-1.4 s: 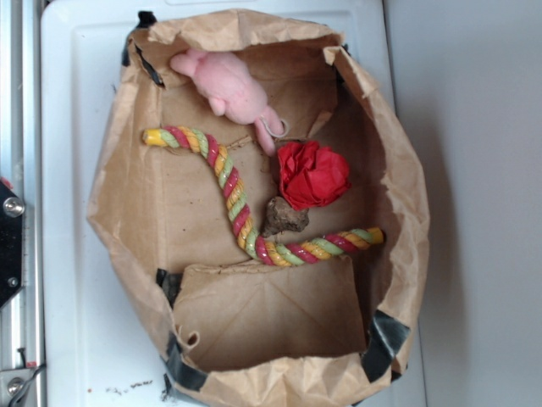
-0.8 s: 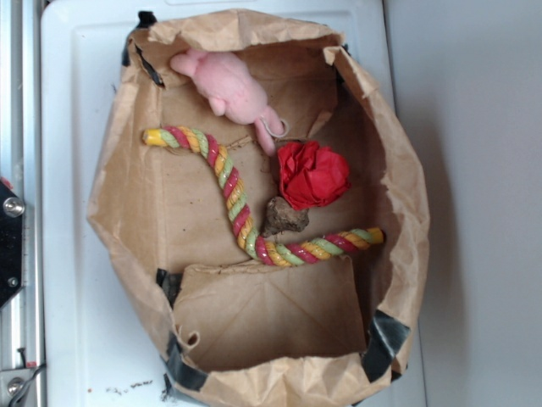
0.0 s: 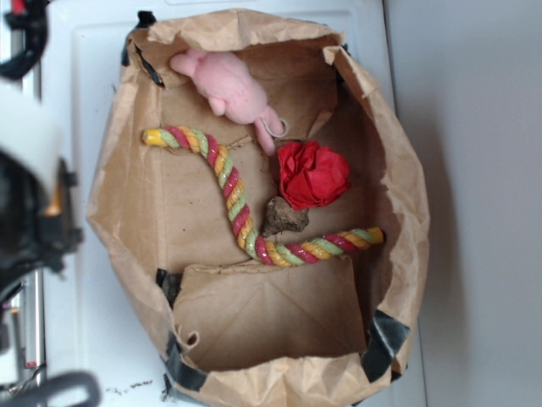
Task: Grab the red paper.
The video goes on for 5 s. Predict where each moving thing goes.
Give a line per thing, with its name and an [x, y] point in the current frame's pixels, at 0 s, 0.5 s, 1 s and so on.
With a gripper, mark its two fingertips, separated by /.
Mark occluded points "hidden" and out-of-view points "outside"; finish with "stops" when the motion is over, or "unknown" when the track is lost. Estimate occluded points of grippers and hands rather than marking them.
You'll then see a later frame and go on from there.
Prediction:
black robot gripper: outside outside [263, 136]/[263, 254] [274, 131]/[274, 249] [273, 131]/[273, 246] [273, 131]/[273, 246] [254, 138]/[253, 247] [238, 144]/[236, 247] [254, 146]/[252, 242] [294, 142]/[292, 238] [313, 140]/[309, 234]

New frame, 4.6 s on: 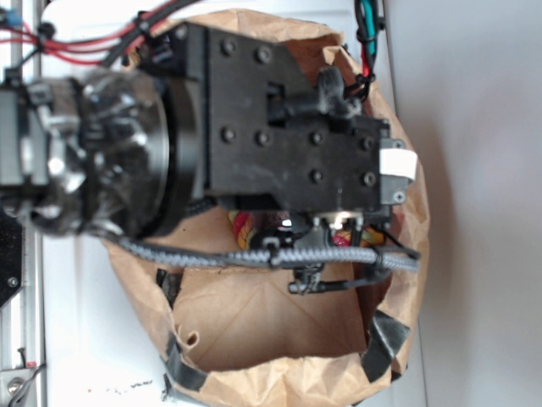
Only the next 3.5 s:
crumpled red paper: hidden hidden hidden hidden hidden hidden [276, 187] [261, 184]
black robot gripper: [302, 141]/[300, 237] [316, 140]/[312, 232] [329, 142]/[324, 220] [332, 154]/[328, 208] [324, 161]/[320, 200] [305, 163]/[302, 203] [282, 164]/[279, 210] [267, 158]/[265, 212]

